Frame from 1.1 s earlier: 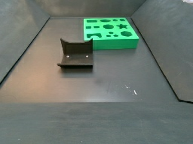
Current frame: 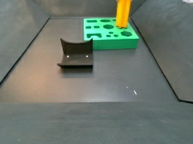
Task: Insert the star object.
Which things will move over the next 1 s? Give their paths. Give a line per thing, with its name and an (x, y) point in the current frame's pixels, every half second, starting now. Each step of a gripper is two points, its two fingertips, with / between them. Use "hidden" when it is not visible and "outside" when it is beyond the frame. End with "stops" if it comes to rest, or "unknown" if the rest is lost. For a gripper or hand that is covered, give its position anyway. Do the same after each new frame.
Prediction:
yellow star peg: (123, 10) (124, 12) (123, 15)
robot gripper: (117, 1)/(131, 1) (117, 3)/(132, 4) (117, 8)/(130, 9)

